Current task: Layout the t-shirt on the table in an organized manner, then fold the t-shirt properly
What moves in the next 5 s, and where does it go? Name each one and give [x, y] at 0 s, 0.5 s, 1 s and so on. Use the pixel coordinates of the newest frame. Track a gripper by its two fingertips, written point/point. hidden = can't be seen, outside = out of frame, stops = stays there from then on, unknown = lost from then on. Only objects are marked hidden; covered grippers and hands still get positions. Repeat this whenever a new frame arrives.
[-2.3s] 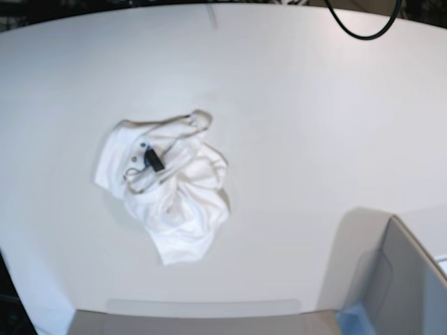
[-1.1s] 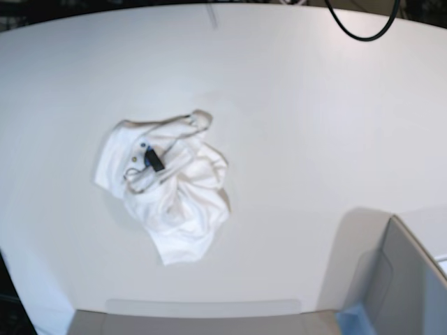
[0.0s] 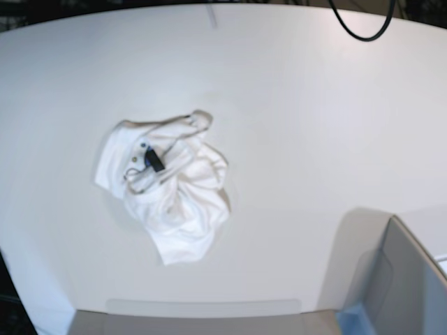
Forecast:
robot's left gripper: outside outside outside outside outside outside [323, 6]/[323, 6] [329, 29]/[328, 29] [310, 45]/[309, 45] [306, 52]/[305, 52] [304, 60]/[304, 60]
robot's right gripper: outside outside outside outside outside outside outside [149, 40]/[136, 45] [113, 96]/[100, 98] [112, 163]/[102, 159] [125, 163]/[110, 156]

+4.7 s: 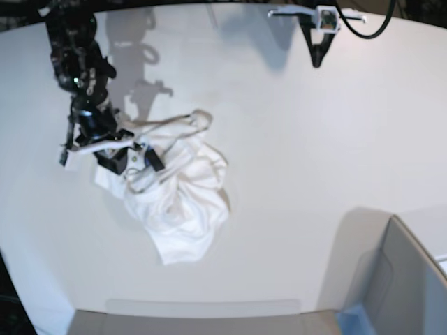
robot's left gripper: [305, 52]/[304, 52] [304, 66]/[304, 66] [306, 75]/[305, 75] [305, 76]/[305, 75] [305, 76]/[304, 76] [306, 92]/[306, 92] [306, 111]/[305, 111] [300, 116]/[295, 114] [292, 119]/[287, 118] [292, 119]/[287, 118] [297, 117]/[292, 116]
robot's right gripper: [117, 172]/[107, 166] [137, 154]/[121, 152] [190, 155]/[169, 158] [185, 163]/[162, 165] [214, 149]/[193, 161] [189, 148]/[168, 157] [140, 159]/[119, 165] [146, 133]/[127, 136] [142, 144]/[123, 146] [159, 153]/[148, 151] [185, 166]/[174, 162]

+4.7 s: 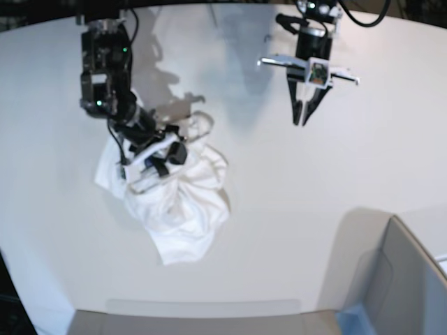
white printed t-shirt: [167, 184] [167, 186] [169, 188] [141, 178] [105, 165] [103, 164] [101, 164] [107, 166] [122, 169] [157, 179] [176, 180]
robot's left gripper: [294, 117]/[289, 116] [297, 117]/[292, 116] [297, 118]/[292, 117] [294, 117]/[289, 116] [225, 125]/[219, 122] [180, 128]/[172, 120] [173, 145]/[161, 134] [185, 158]/[172, 145] [175, 155]/[174, 154] [271, 216]/[269, 216] [300, 206]/[290, 205]
robot's right gripper: [176, 159]/[165, 156] [183, 163]/[177, 162] [176, 173]/[175, 173] [65, 194]/[63, 193] [12, 181]/[11, 180] [20, 172]/[19, 171] [26, 159]/[25, 158] [26, 158]/[25, 157] [26, 161]/[25, 160] [39, 192]/[38, 192] [56, 191]/[56, 190]

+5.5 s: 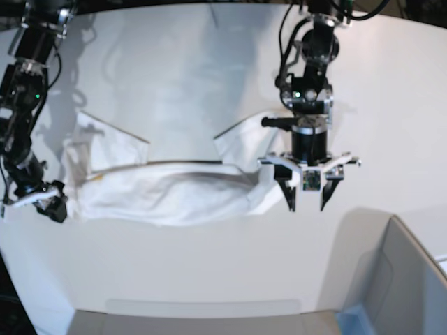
white printed t-shirt: [187, 178] [187, 178] [187, 178] [187, 178] [187, 178] [188, 179] [188, 179] [189, 184] [198, 191] [216, 202] [223, 197]
robot's left gripper: [309, 209]/[285, 208] [289, 155]/[266, 150] [284, 143]/[261, 136] [283, 141]/[260, 135] [259, 133]/[237, 124] [229, 130]/[212, 117] [233, 154]/[216, 142] [246, 159]/[245, 158] [304, 184]/[302, 184] [390, 195]/[388, 196] [422, 158]/[420, 159]
robot's right gripper: [56, 218]/[47, 211] [91, 162]/[81, 153] [93, 130]/[86, 119] [85, 136]/[80, 125] [93, 142]/[92, 141] [90, 140]/[89, 139] [91, 140]/[90, 139] [86, 160]/[85, 159] [56, 210]/[55, 210] [4, 256]/[3, 255] outside

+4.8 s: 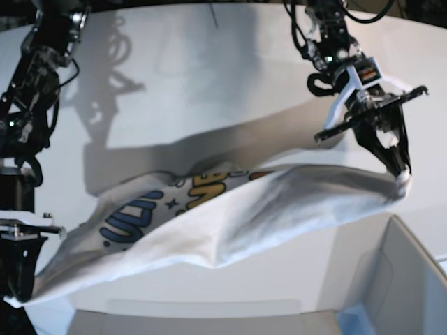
white printed t-shirt: [210, 217] [234, 182] [224, 196] [218, 170] [211, 176] [211, 176] [211, 176] [211, 176] [211, 176] [211, 174] [209, 169]
robot's left gripper: [408, 182]/[406, 183] outside [426, 224]/[424, 226] [355, 215]/[348, 218] [349, 219]/[333, 224] [318, 202]/[302, 202] [311, 197]/[295, 195] [317, 192]/[303, 195] [315, 190]/[301, 193] [302, 190]/[289, 192] [297, 195]/[293, 196]
robot's right gripper: [16, 297]/[14, 296] outside [37, 303]/[35, 302] [65, 249]/[59, 248] [94, 246]/[72, 244] [180, 197]/[155, 199] [208, 167]/[185, 166] [209, 158]/[187, 156] [209, 156]/[187, 154] [212, 150]/[190, 148] [214, 137]/[192, 135]

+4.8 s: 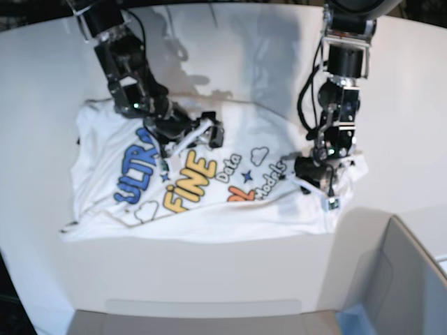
white printed t-shirt: [211, 173] [207, 162] [205, 159] [205, 159] [205, 159] [205, 159] [208, 162] [211, 169] stops
robot's left gripper: [299, 191]/[292, 192] [297, 210]/[294, 210] [322, 189]/[305, 192] [324, 178]/[309, 182] [311, 175]/[296, 177] [301, 184]/[298, 184] [303, 204]/[301, 205] [313, 283]/[302, 288] [318, 269]/[302, 274] [343, 196]/[326, 197] [341, 180]/[324, 181]
robot's right gripper: [213, 145]/[191, 144] [203, 123]/[180, 123] [202, 120]/[180, 121] [202, 121]/[180, 121] [202, 120]/[180, 121] [203, 121]/[180, 121] [203, 121]/[180, 121] [206, 113]/[184, 113] [202, 130]/[179, 131] [123, 125]/[106, 115] [126, 103]/[113, 91]

